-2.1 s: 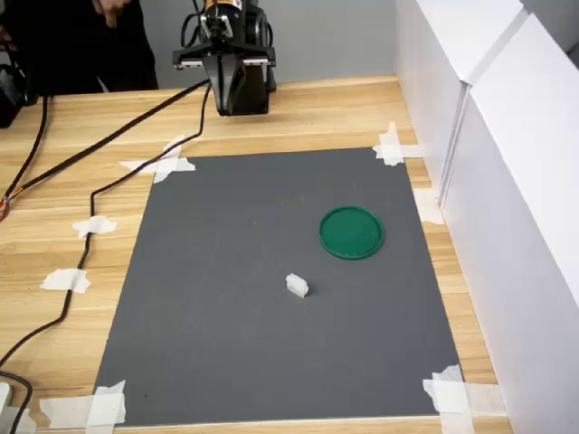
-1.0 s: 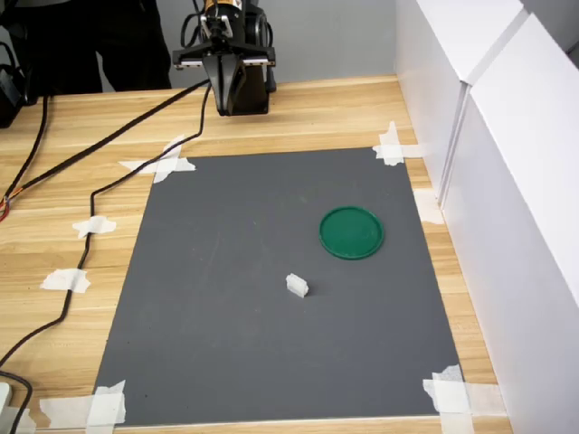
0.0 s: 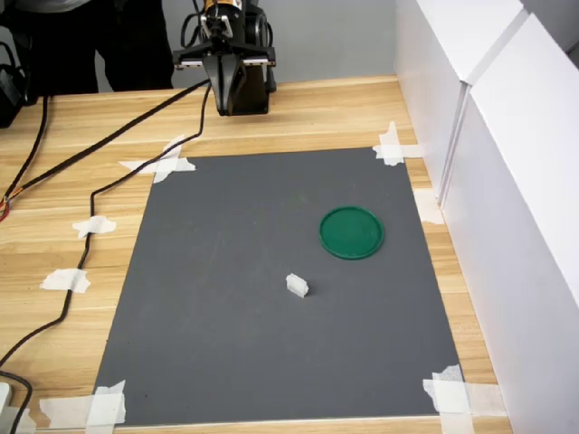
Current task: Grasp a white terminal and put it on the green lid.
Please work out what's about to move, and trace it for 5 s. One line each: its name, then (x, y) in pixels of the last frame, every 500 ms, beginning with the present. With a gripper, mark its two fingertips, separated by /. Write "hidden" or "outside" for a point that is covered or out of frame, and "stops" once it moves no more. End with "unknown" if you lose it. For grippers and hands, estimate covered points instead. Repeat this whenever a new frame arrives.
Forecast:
gripper: (227, 116)/(227, 116) (227, 116)/(227, 116) (219, 86)/(219, 86) (203, 97)/(203, 97) (219, 129)/(216, 129) (241, 163)/(185, 176) (279, 208)/(215, 225) (339, 245)/(282, 265) (333, 254)/(278, 274) (318, 260)/(262, 279) (323, 274)/(269, 293)

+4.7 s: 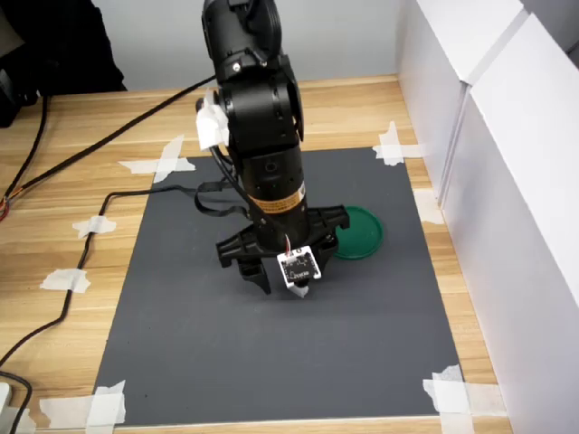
white terminal: (297, 286) hidden hidden hidden (357, 214) hidden hidden (309, 203) stops
gripper: (321, 267)/(265, 286) (323, 278)/(269, 296) (314, 282)/(286, 293) (325, 264)/(308, 273) (361, 213)/(346, 223) (351, 218)/(347, 221) (354, 212)/(337, 226) (335, 167)/(310, 189) (321, 159)/(290, 183) (319, 178)/(288, 200) (323, 188)/(292, 210)

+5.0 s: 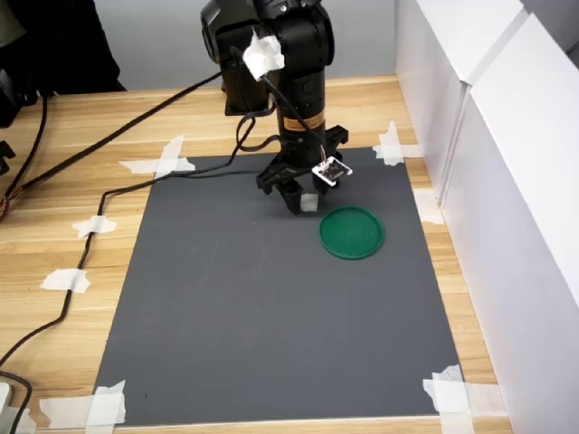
white terminal: (309, 203) (309, 203) (310, 203) (312, 200) (319, 195) (342, 219) (345, 226) (348, 232) stops
gripper: (323, 188)/(292, 210) (327, 189)/(293, 208) (324, 192)/(294, 209) (321, 195)/(300, 207) (333, 185)/(309, 198) (353, 214)/(330, 228) (357, 221)/(334, 236) (367, 215)/(330, 240) (343, 182)/(313, 196) (171, 116)/(170, 116) (196, 112)/(196, 112)

